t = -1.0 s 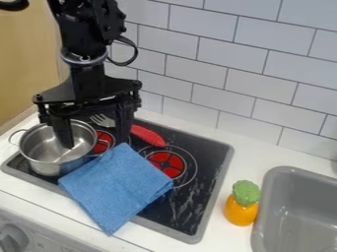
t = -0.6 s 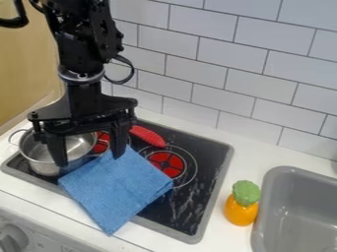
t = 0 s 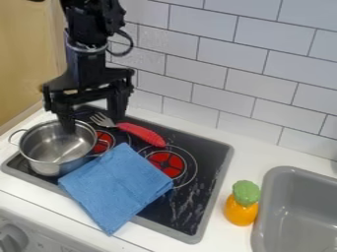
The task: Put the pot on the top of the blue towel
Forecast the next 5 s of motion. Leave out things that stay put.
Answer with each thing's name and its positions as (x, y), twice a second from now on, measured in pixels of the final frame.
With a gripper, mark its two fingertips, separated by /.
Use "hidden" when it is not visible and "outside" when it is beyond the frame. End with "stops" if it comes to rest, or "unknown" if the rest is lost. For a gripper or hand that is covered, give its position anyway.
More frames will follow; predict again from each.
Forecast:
silver metal pot: (58, 148) (57, 148) (54, 149) (51, 151) (48, 152) (41, 143) (51, 137) (84, 132) (107, 140) (111, 157) (106, 168)
black robot gripper: (70, 133)/(118, 121) (64, 131)/(103, 120) (70, 135)/(99, 127) (76, 139)/(94, 134) (82, 143)/(90, 141) (73, 129)/(80, 127) (83, 121)/(91, 119) (117, 116)/(125, 114) (140, 126)/(147, 124) (142, 144)/(150, 142) (134, 156)/(148, 153)

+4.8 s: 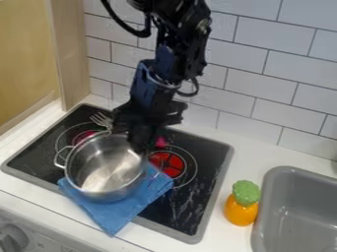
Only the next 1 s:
black robot gripper: (137, 154)/(147, 152) (129, 154)/(151, 150) (118, 133)/(155, 126)

